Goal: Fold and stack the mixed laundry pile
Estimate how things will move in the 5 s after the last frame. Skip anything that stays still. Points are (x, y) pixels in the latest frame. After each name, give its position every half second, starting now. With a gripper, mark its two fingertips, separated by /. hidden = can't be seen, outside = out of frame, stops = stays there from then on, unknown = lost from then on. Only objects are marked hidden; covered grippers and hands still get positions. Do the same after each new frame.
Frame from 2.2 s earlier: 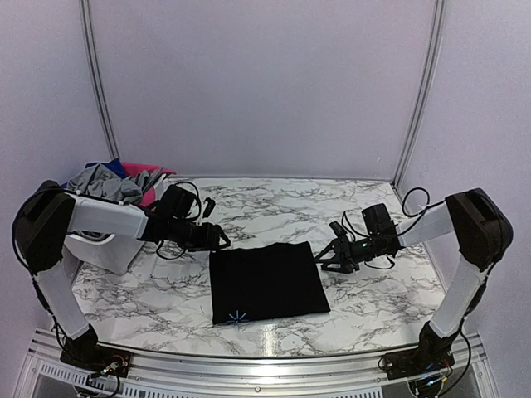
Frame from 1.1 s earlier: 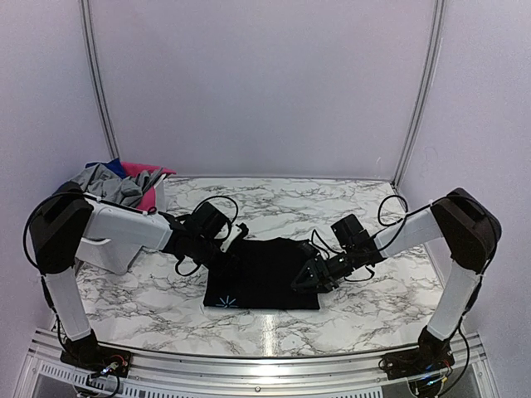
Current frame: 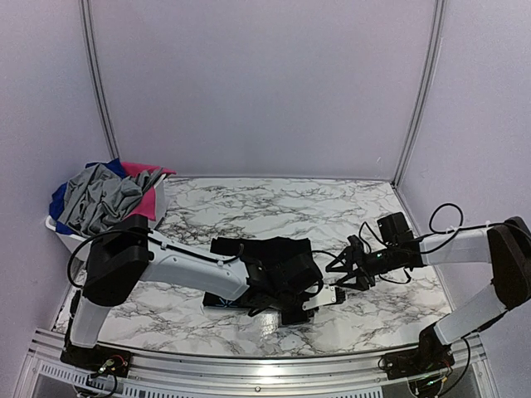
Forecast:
black t-shirt: (262, 274) (264, 274) (267, 274) (271, 273) (300, 259) (380, 220) (367, 226) (314, 247) (300, 252) (298, 254) (285, 270)
robot's left gripper: (311, 305)/(312, 314) (314, 294)/(314, 294) (315, 294)/(315, 294) (312, 295)/(312, 295) (282, 248)/(301, 278) (251, 240)/(276, 265) (217, 230)/(247, 247) (192, 224)/(224, 232) (214, 227)/(244, 233) (271, 263)/(295, 274) (218, 259)/(240, 266)
robot's right gripper: (327, 269)/(338, 282) (316, 272)/(328, 290) (293, 261)/(302, 278) (291, 262)/(293, 267) (322, 244)/(322, 244) (396, 201)/(396, 201) (357, 199)/(358, 199) (279, 250)/(284, 248) (306, 199)/(320, 203) (324, 256)/(335, 257) (319, 265)/(329, 266)

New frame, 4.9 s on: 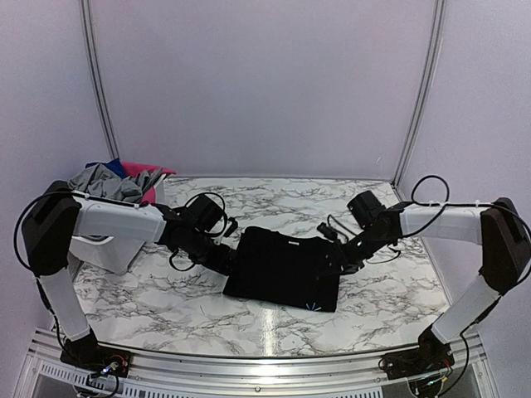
black t-shirt: (285, 270) (285, 270) (285, 270) (285, 270) (285, 264) (281, 261) (280, 260) (280, 260) (304, 252) (337, 242) (354, 232)
robot's left gripper: (218, 262)/(239, 270) (241, 230)/(255, 231) (245, 233)/(256, 232) (250, 234)/(254, 234) (246, 224)/(246, 224) (237, 230)/(239, 229) (210, 202)/(237, 200) (185, 206)/(214, 203) (179, 203)/(209, 200) (182, 193)/(212, 190) (177, 194)/(207, 191)
robot's right gripper: (315, 273)/(325, 274) (339, 239)/(349, 240) (336, 248)/(346, 249) (335, 247)/(336, 247) (335, 232)/(335, 232) (327, 232)/(329, 233) (313, 201)/(328, 201) (277, 267)/(299, 261) (306, 252)/(327, 247) (346, 220)/(368, 215) (342, 265)/(368, 263)

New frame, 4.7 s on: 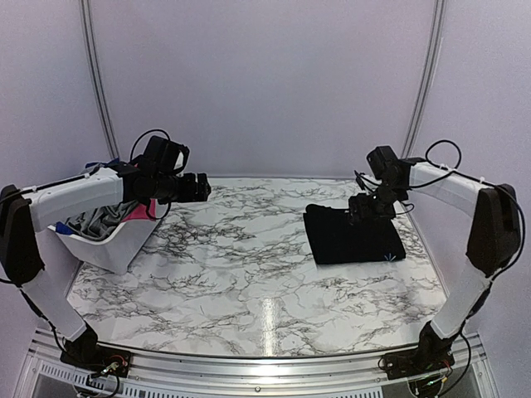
black t-shirt: (353, 236) (355, 228) (357, 219) (363, 209) (364, 203) stops
gray button-up shirt: (102, 198) (102, 198) (102, 198) (102, 198) (102, 198) (104, 200) (102, 197) (98, 180) (103, 196) (95, 178) (88, 159)
robot's left gripper: (179, 193)/(209, 190) (177, 195)/(207, 192) (174, 194)/(204, 191) (173, 185)/(203, 181) (122, 165)/(150, 152) (76, 215)/(101, 203) (89, 176)/(89, 176) (81, 112)/(81, 112) (98, 194)/(108, 189) (93, 214)/(117, 203) (89, 162)/(90, 161)
robot's right gripper: (348, 221)/(372, 219) (337, 273)/(363, 273) (342, 241)/(366, 246) (350, 227)/(373, 231) (351, 221)/(375, 225) (356, 192)/(381, 196) (370, 181)/(396, 187) (364, 164)/(386, 172) (361, 167)/(381, 175) (359, 171)/(378, 180) (358, 177)/(377, 186)

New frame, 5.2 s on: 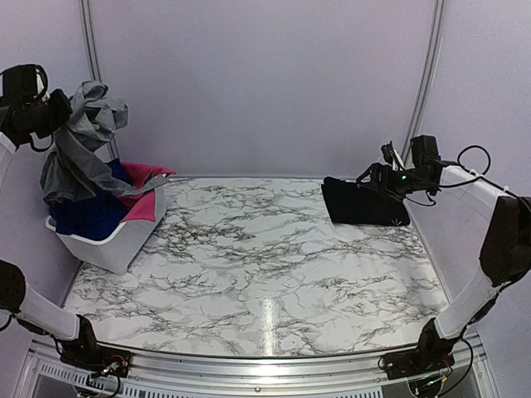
gray button-up shirt: (85, 149) (148, 98) (274, 151) (295, 269) (293, 266) (281, 253) (268, 239) (261, 232) (263, 235) (269, 221) (274, 213)
robot's left gripper: (69, 111)/(69, 110) (130, 38)/(130, 37) (284, 102)/(285, 102) (199, 186)/(225, 184) (227, 255)/(248, 269) (222, 225)/(222, 225) (214, 142)/(214, 142) (233, 125)/(233, 125) (264, 136)/(264, 136) (206, 136)/(233, 138) (197, 209)/(224, 210)
robot's right gripper: (357, 181)/(376, 190) (356, 181)/(374, 190) (356, 181)/(374, 190) (351, 195)/(369, 201) (337, 254)/(360, 256) (330, 247)/(350, 247) (326, 236)/(346, 237) (303, 201)/(320, 195) (253, 187)/(261, 169) (267, 146)/(267, 146) (284, 101)/(284, 101)

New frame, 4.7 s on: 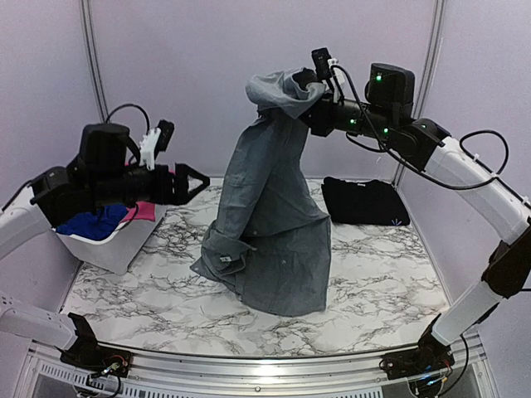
gray button-up shirt: (272, 214) (276, 211) (293, 191) (294, 215) (264, 292) (262, 292) (258, 293) (246, 304) (242, 312) (239, 310) (241, 303)
robot's left gripper: (181, 180)/(209, 182) (223, 199)/(244, 199) (255, 131)/(255, 131) (226, 157)/(226, 157) (160, 234)/(176, 247) (222, 228)/(242, 238) (248, 232)/(248, 232) (213, 311)/(217, 319) (212, 257)/(230, 263) (274, 245)/(294, 242) (279, 227)/(279, 227)
robot's right gripper: (283, 104)/(283, 104) (284, 103)/(284, 103) (336, 71)/(336, 71) (279, 179)/(279, 179) (285, 253)/(292, 235) (302, 215)/(320, 214) (299, 229)/(302, 229) (302, 332)/(302, 332) (297, 334)/(297, 334) (293, 320)/(303, 313) (325, 268)/(342, 265)

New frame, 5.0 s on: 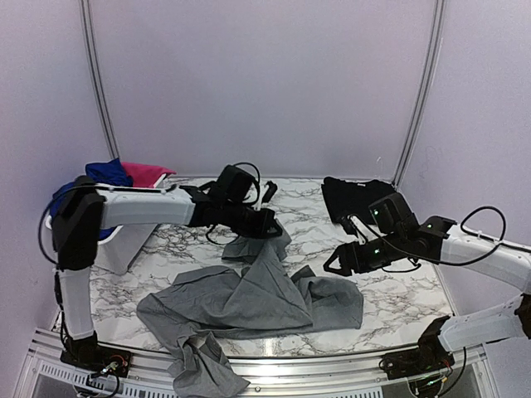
gray button-up shirt: (241, 303) (241, 292) (237, 291) (235, 287) (235, 298) (235, 307) (235, 304) (235, 293) (239, 275) (241, 296) (241, 296)
robot's left gripper: (281, 233)/(281, 233) (230, 207)/(230, 207) (198, 187)/(198, 187) (199, 231)/(199, 231) (211, 331)/(211, 331) (194, 289)/(194, 289) (187, 270)/(187, 270) (174, 221)/(174, 221) (263, 268)/(263, 268) (196, 233)/(218, 258) (255, 232)/(275, 240)
robot's right gripper: (324, 268)/(341, 265) (320, 283)/(339, 278) (315, 269)/(315, 269) (318, 266)/(327, 262) (312, 248)/(325, 246) (302, 261)/(313, 255) (303, 267)/(313, 261) (314, 237)/(314, 237) (339, 207)/(339, 207) (349, 212)/(349, 212) (351, 234)/(351, 234)

